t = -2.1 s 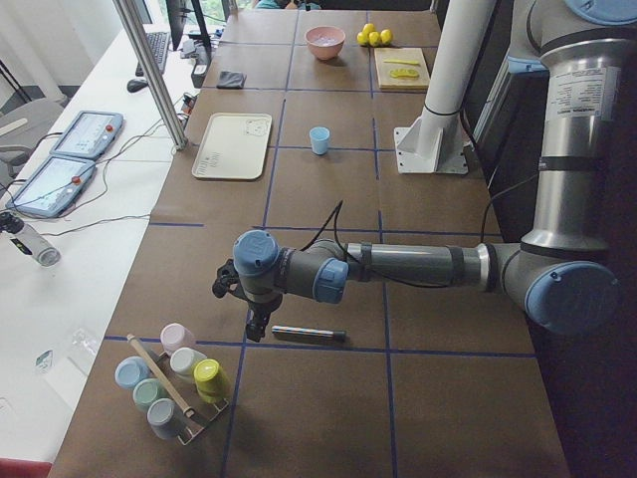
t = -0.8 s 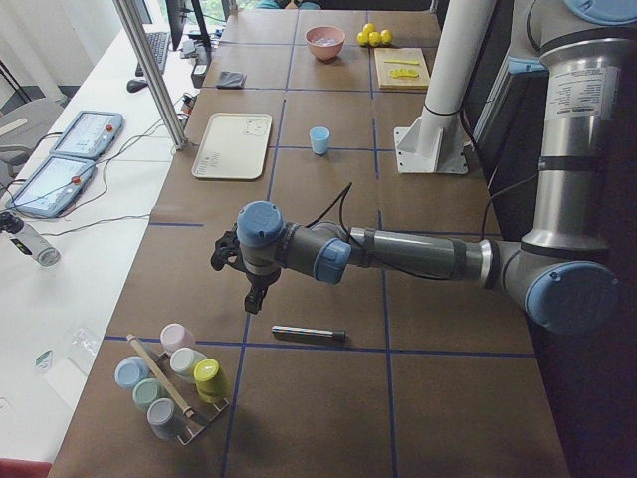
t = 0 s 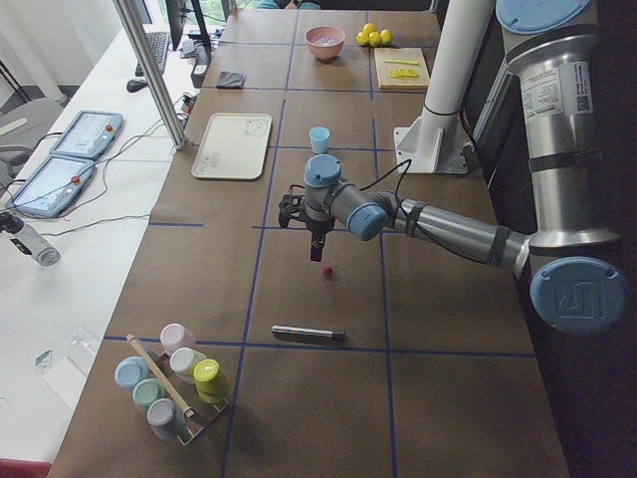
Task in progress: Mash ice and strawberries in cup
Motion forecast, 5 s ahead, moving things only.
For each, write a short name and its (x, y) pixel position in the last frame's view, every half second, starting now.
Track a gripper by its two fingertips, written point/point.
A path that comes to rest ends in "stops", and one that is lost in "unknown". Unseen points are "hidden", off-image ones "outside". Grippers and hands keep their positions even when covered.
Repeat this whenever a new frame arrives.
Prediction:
robot's left gripper: (311, 261)/(316, 234) (326, 267)/(330, 242) (323, 284)/(328, 260) (323, 286)/(328, 262) (325, 282)/(328, 265) (325, 272)/(327, 264) (330, 237)/(332, 229) (333, 188)/(334, 181) (328, 159)/(329, 153) (321, 136)/(320, 130) (319, 127)/(318, 122)

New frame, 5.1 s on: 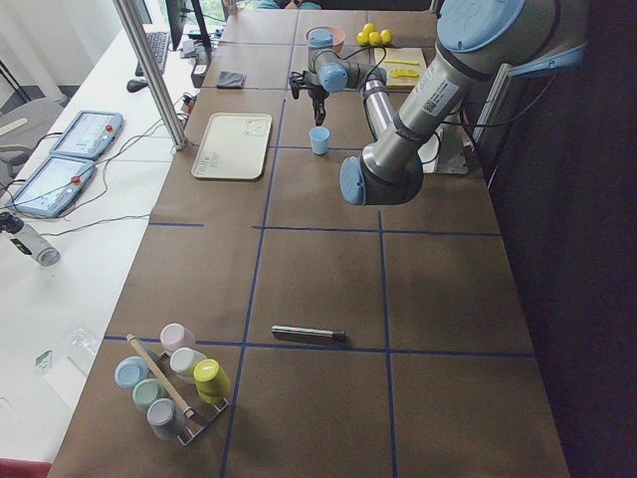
robot's left gripper: (319, 127)/(318, 122) (320, 129)/(317, 119) (322, 138)/(320, 122) (308, 179)/(312, 162) (286, 233)/(294, 212) (279, 283)/(289, 258) (286, 321)/(295, 294) (289, 340)/(299, 312) (291, 343)/(298, 314) stops

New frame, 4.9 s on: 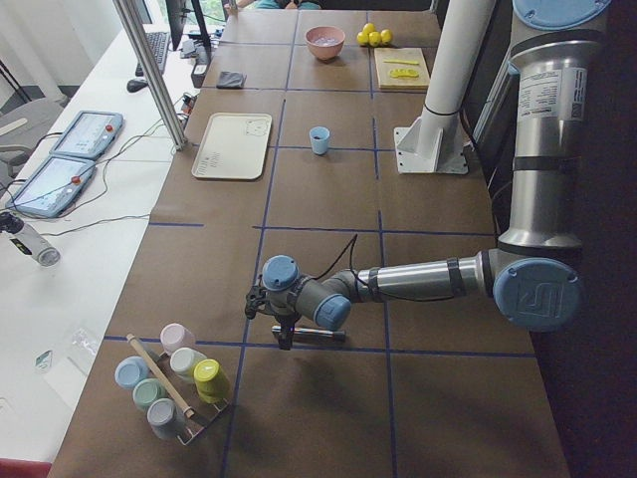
steel muddler with black tip: (309, 333) (309, 333) (309, 333) (308, 332) (303, 315) (290, 276) (278, 236) (268, 193) hidden hidden hidden
robot's left gripper: (289, 346)/(296, 317) (289, 345)/(296, 317) (290, 345)/(296, 319) (291, 336)/(293, 328) (289, 330)/(291, 322) (279, 301)/(282, 293) (262, 237)/(267, 230) (254, 182)/(260, 176) (254, 132)/(261, 128) (282, 89)/(289, 86) (295, 83)/(301, 79)

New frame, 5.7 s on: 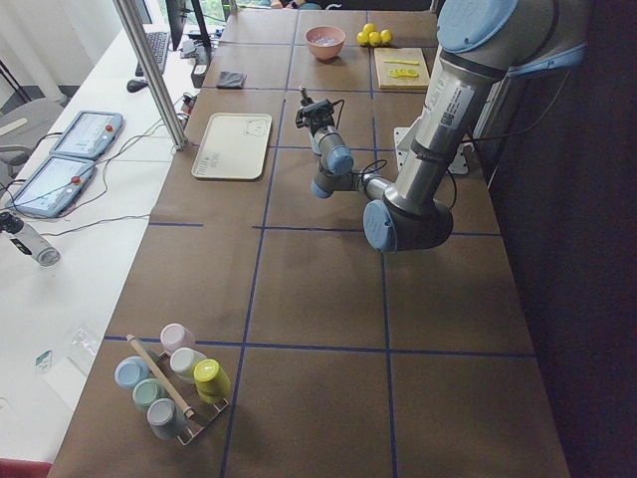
steel muddler with black tip: (311, 117) (317, 120) (321, 116) (324, 110) (320, 103) (322, 108) (331, 122) (338, 137) (338, 156) (332, 186) (323, 216)
robot's left gripper: (302, 104)/(308, 101) (306, 105)/(313, 103) (318, 109)/(325, 107) (321, 104)/(328, 102) (311, 89)/(318, 87) (306, 85)/(312, 82) (313, 100)/(319, 97) (324, 128)/(329, 126) (319, 153)/(324, 150) (310, 183)/(313, 180) (306, 210)/(309, 205)

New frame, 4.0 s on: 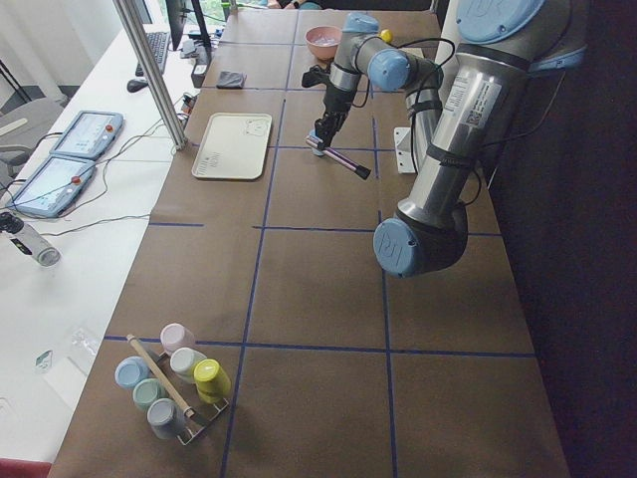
steel muddler with black tip: (338, 157) (331, 187) (322, 217) (316, 248) (316, 282) (306, 306) (309, 313) (316, 314) (316, 324) stops
robot's left gripper: (319, 154)/(323, 151) (309, 185)/(313, 181) (306, 211)/(309, 206) (294, 246)/(298, 240) (296, 291)/(298, 283) (288, 316)/(288, 308) (293, 316)/(293, 308) (299, 319)/(299, 311) (299, 328)/(300, 320) (298, 332)/(300, 319) (296, 331)/(300, 304)

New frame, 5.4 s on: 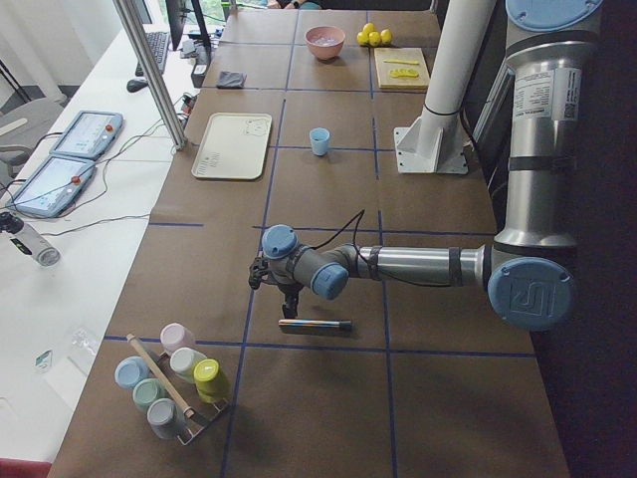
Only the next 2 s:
robot's left gripper: (293, 316)/(299, 288) (277, 327)/(287, 296) (282, 348)/(290, 312) (285, 350)/(292, 314) (287, 352)/(294, 316)

